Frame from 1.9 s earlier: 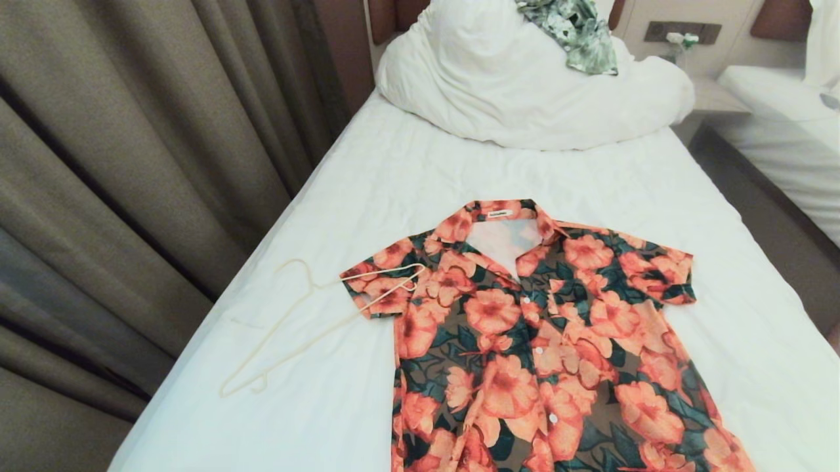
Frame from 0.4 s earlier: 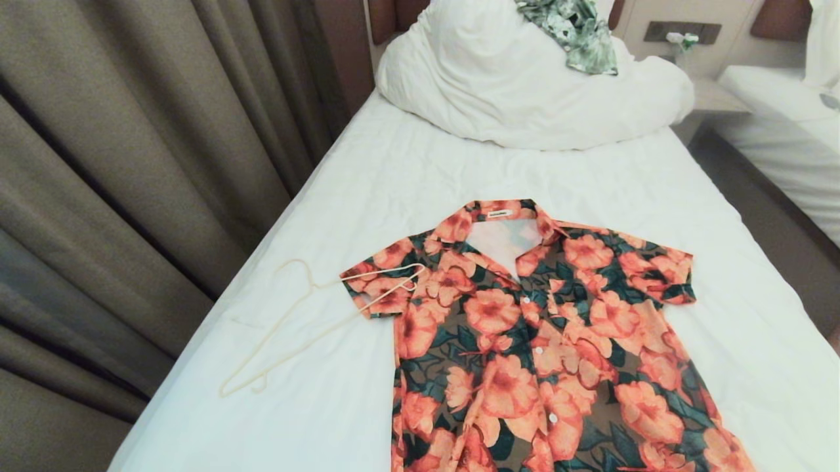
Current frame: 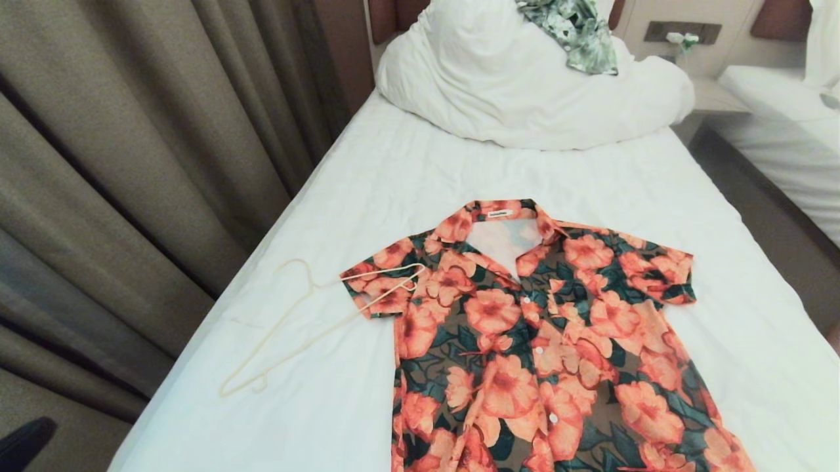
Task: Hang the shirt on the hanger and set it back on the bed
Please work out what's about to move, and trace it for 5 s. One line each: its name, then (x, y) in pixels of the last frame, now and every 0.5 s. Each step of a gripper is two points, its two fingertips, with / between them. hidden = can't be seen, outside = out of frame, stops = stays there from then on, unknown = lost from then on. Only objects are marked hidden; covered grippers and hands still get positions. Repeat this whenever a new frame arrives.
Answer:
robot's left gripper: (58, 425)/(59, 425) (169, 302)/(170, 302) (196, 292)/(197, 292) (214, 291)/(214, 291) (240, 318)/(240, 317) (253, 327)/(253, 327) (252, 327)/(255, 326) (263, 337)/(271, 332) (279, 340)/(288, 332) (285, 345)/(295, 334) (291, 345)/(297, 326)

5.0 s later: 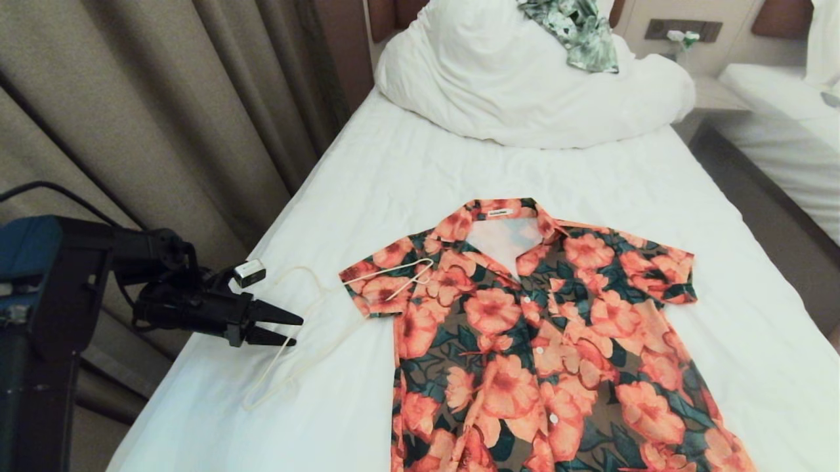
cream wire hanger: (332, 324) (338, 328) (344, 324) (340, 321) (339, 320) (340, 320) (341, 320) (343, 320) (343, 320) (346, 318) (345, 309)
robot's left gripper: (291, 345)/(297, 326) (296, 351)/(303, 328) (302, 345)/(304, 320) (298, 344)/(298, 319) (281, 337)/(286, 322) (293, 346)/(302, 337) (312, 348)/(323, 342) (317, 348)/(327, 342) (316, 349)/(326, 343) (319, 345)/(320, 344) (315, 337)/(315, 337)

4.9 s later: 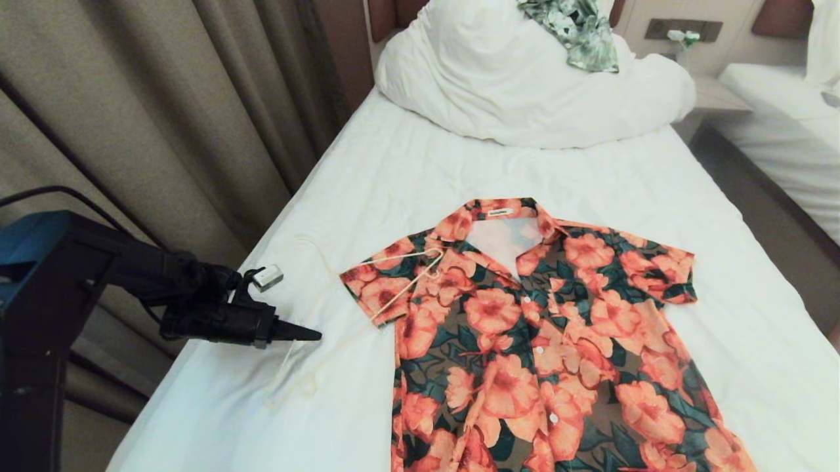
cream wire hanger: (346, 313) (333, 284) (329, 249) (347, 232) (369, 223) (402, 257) (403, 262) (392, 255) (370, 243) (352, 245) (344, 240)
robot's left gripper: (316, 340)/(316, 340) (304, 314)/(304, 314) (301, 286)/(301, 286) (313, 270)/(313, 270) (319, 284)/(319, 284) (351, 322)/(351, 323) (346, 319)/(347, 320) (345, 317)/(346, 318) (323, 295)/(324, 296) (311, 291)/(312, 293) (301, 290)/(301, 291)
robot's right gripper: outside outside outside outside outside outside outside outside (789, 262)/(790, 262) (670, 232)/(671, 232) (591, 234)/(593, 234)

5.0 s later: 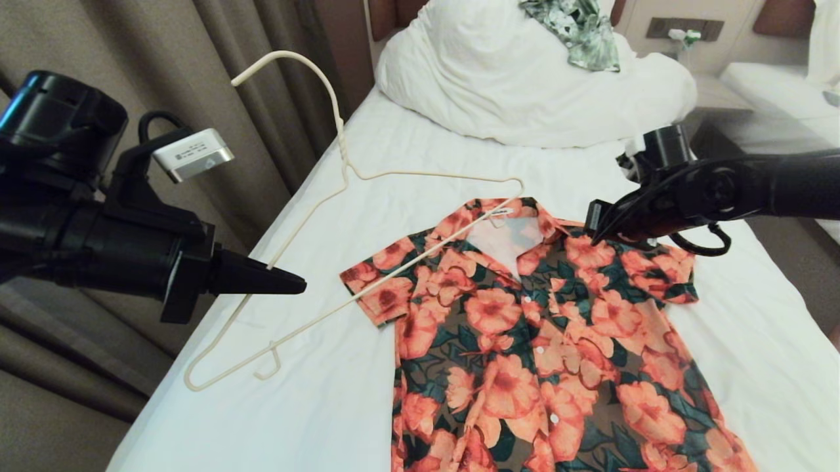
cream wire hanger: (344, 240) (344, 241) (344, 243) (346, 246) (363, 256) (386, 264) (405, 271) (420, 282) (449, 290) (474, 296) (497, 295)
robot's left gripper: (301, 290)/(301, 291) (299, 290)/(299, 292) (299, 294)/(300, 295) (300, 294)/(301, 296) (315, 306)/(316, 307) (338, 310)/(339, 311) (368, 308)/(369, 309) (381, 316)/(382, 316) (422, 320)/(423, 321) (447, 337)/(448, 338) (470, 331)/(471, 332)
robot's right gripper: (591, 234)/(593, 234) (544, 237)/(572, 245) (533, 233)/(570, 242) (547, 236)/(550, 236) (555, 226)/(556, 226) (575, 211)/(576, 211) (582, 207)/(583, 207) (568, 212)/(569, 212) (543, 218)/(544, 218) (534, 213)/(535, 213) (523, 213)/(525, 213)

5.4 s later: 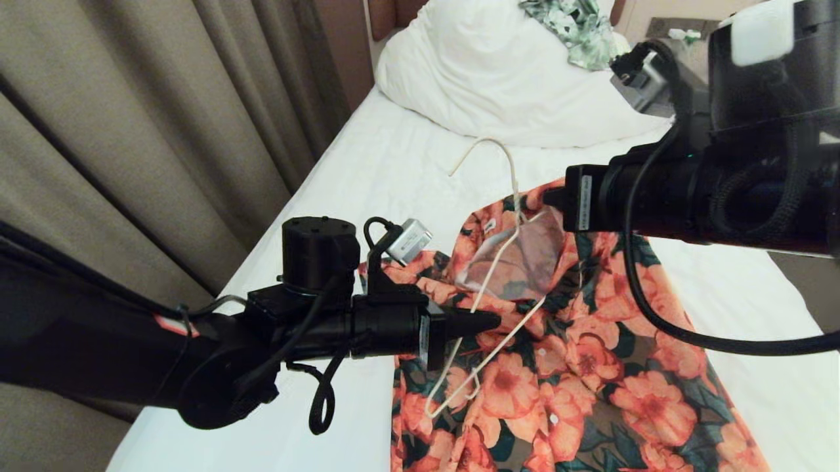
cream wire hanger: (518, 287) (539, 265) (553, 255) (559, 257) (564, 262) (568, 268) stops
orange floral shirt: (549, 337) (556, 333) (560, 333) (562, 340) (562, 351) (562, 362) stops
robot's left gripper: (496, 320)/(497, 321) (517, 305)/(519, 306) (522, 289)/(524, 290) (525, 287)/(527, 288) (534, 280)/(536, 281) (540, 291)/(542, 292) stops
robot's right gripper: (545, 198)/(546, 198) (586, 180)/(588, 180) (608, 192)/(609, 192) (597, 196)/(621, 185) (579, 205)/(637, 178) (575, 207)/(646, 175) (604, 218)/(683, 194) (660, 234)/(746, 220) (683, 222)/(771, 231) (659, 212)/(740, 226) (617, 206)/(689, 217)

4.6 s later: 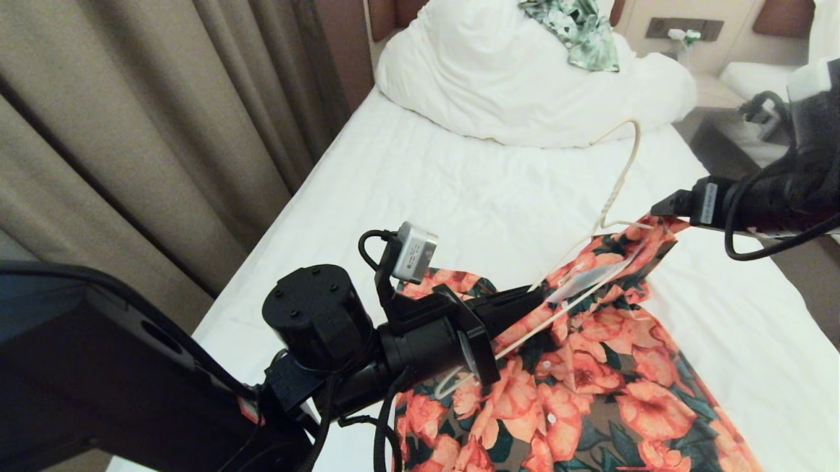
cream wire hanger: (570, 267) (570, 268) (571, 269) (572, 275) (568, 279) (558, 255) (551, 210) (541, 138) (544, 131) (548, 130) (551, 141)
orange floral shirt: (563, 362) (563, 362) (563, 363) (566, 360) (573, 353) (580, 337) (581, 309) (588, 271) (591, 264) stops
robot's left gripper: (539, 293)/(541, 295) (538, 293)/(540, 294) (539, 293)/(541, 294) (540, 294)/(542, 296) (545, 313)/(547, 314) (534, 275)/(536, 276) (528, 231)/(529, 231) (501, 165)/(503, 164) (499, 139)/(500, 137) (504, 139)/(506, 138) (509, 147)/(510, 146)
robot's right gripper: (651, 211)/(730, 225) (612, 204)/(683, 216) (618, 216)/(651, 220) (638, 205)/(640, 205) (657, 161)/(658, 161) (662, 152)/(664, 152) (631, 84)/(633, 84) (624, 25)/(625, 25) outside outside (598, 37)/(599, 36)

